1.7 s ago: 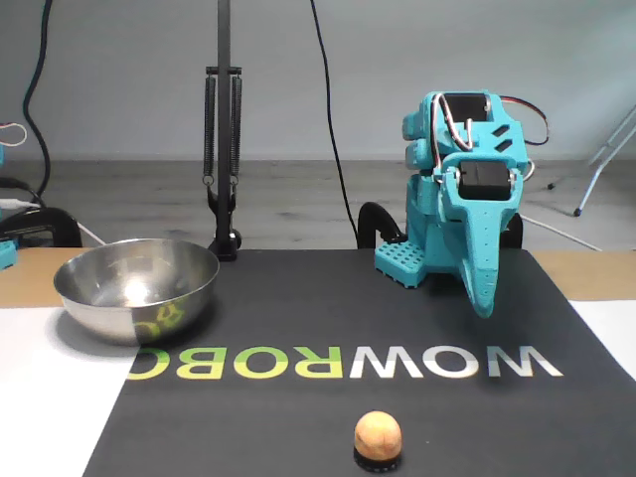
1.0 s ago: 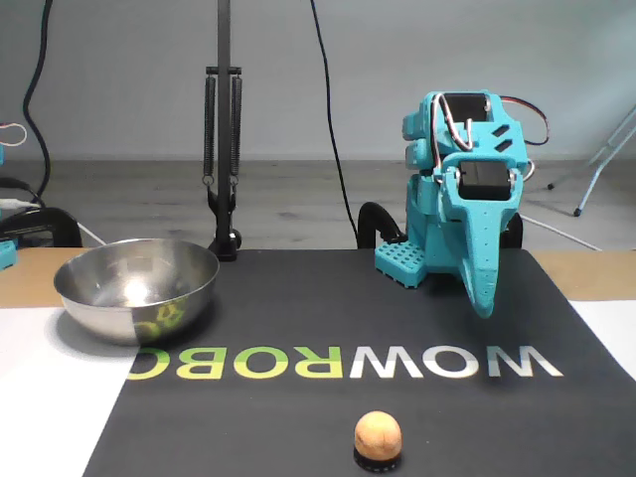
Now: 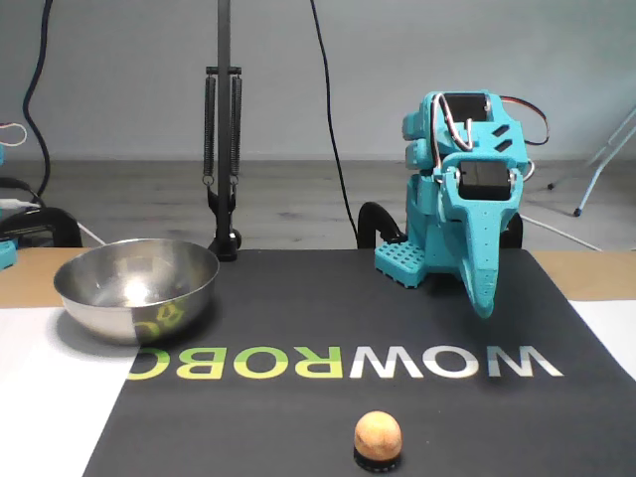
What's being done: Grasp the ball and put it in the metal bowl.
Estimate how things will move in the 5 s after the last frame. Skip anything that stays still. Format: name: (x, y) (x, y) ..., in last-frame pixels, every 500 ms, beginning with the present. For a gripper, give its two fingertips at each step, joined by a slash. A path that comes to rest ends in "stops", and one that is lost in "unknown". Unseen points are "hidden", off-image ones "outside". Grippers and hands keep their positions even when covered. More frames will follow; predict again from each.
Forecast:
gripper: (484, 311)/(484, 311) (484, 311)/(484, 311) (484, 311)/(484, 311) (484, 311)/(484, 311) (484, 311)/(484, 311) (484, 312)/(484, 312) (476, 288)/(476, 288) (483, 237)/(483, 237) (488, 260)/(488, 260) (489, 302)/(489, 302) (471, 315)/(471, 315)

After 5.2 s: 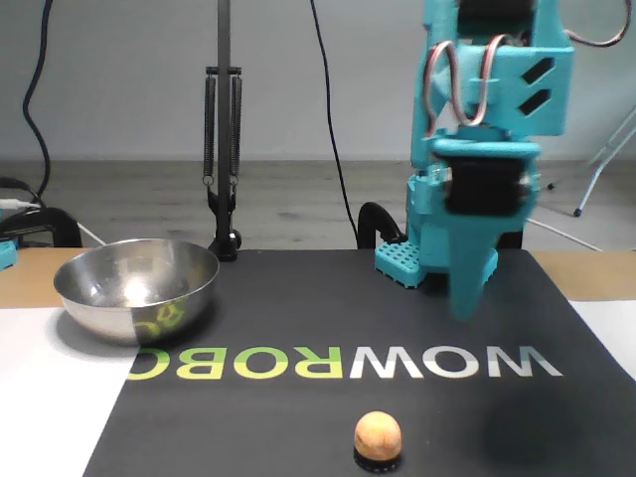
gripper: (462, 317)/(462, 317) (414, 313)/(414, 313) (374, 307)/(374, 307) (362, 341)/(362, 341) (352, 361)/(352, 361) (350, 375)/(350, 375) (353, 377)/(353, 377) (359, 379)/(359, 379) (359, 380)/(359, 380) (359, 380)/(359, 380) (355, 392)/(355, 392)

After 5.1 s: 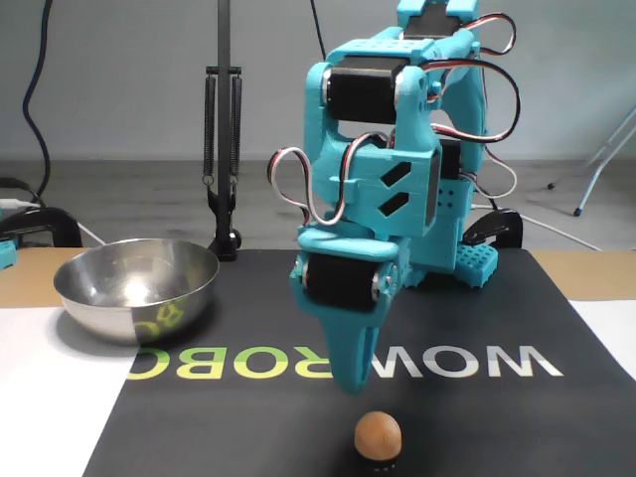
gripper: (357, 392)/(357, 392) (382, 397)/(381, 397) (379, 397)/(379, 397) (378, 397)/(378, 397) (377, 397)/(377, 397) (377, 400)/(371, 419) (378, 413)/(370, 435) (378, 413)/(370, 435) (378, 412)/(371, 434) (379, 411)/(365, 453) (380, 411)/(367, 455)

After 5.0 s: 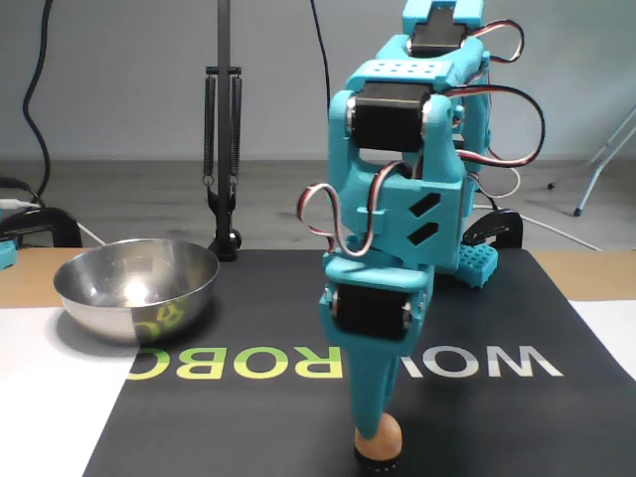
wooden ball with black base: (378, 440) (378, 440) (378, 440) (378, 440) (378, 440) (378, 440) (378, 440) (377, 434) (376, 414) (381, 353) (389, 307)
gripper: (380, 411)/(367, 455) (387, 413)/(375, 457) (386, 412)/(371, 467) (387, 414)/(372, 472) (386, 424)/outside (386, 424)/outside (386, 426)/outside (386, 426)/outside (386, 402)/(372, 450) (388, 348)/(373, 386) (403, 294)/(393, 320)

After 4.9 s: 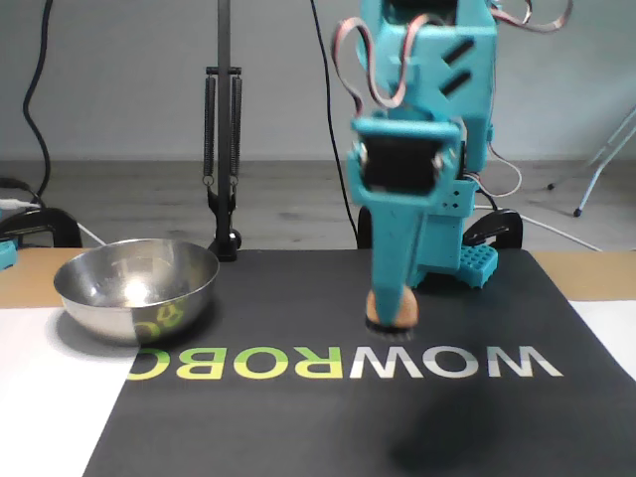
wooden ball with black base: (392, 310) (381, 293) (324, 275) (256, 257) (202, 243) (161, 236) (151, 234) (150, 248) (145, 257) stops
gripper: (399, 303)/(388, 331) (391, 287)/(377, 311) (337, 278)/(305, 298) (271, 261)/(222, 275) (216, 238)/(156, 244) (177, 240)/(114, 240) (169, 238)/(108, 238) (163, 253)/(102, 255) (159, 261)/(98, 264) stops

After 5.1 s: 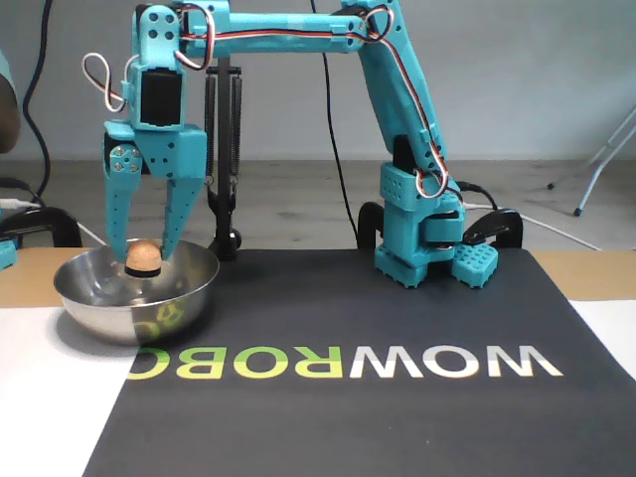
wooden ball with black base: (143, 258) (143, 258) (143, 258) (143, 258) (142, 260) (165, 300) stops
gripper: (159, 261)/(98, 264) (159, 261)/(97, 264) (159, 261)/(97, 264) (159, 261)/(97, 264) (159, 260)/(88, 263) (159, 259)/(79, 263) (159, 257)/(81, 261) (163, 255)/(162, 256) (177, 268)/(176, 268) (288, 263)/(287, 263) (411, 274)/(411, 274)

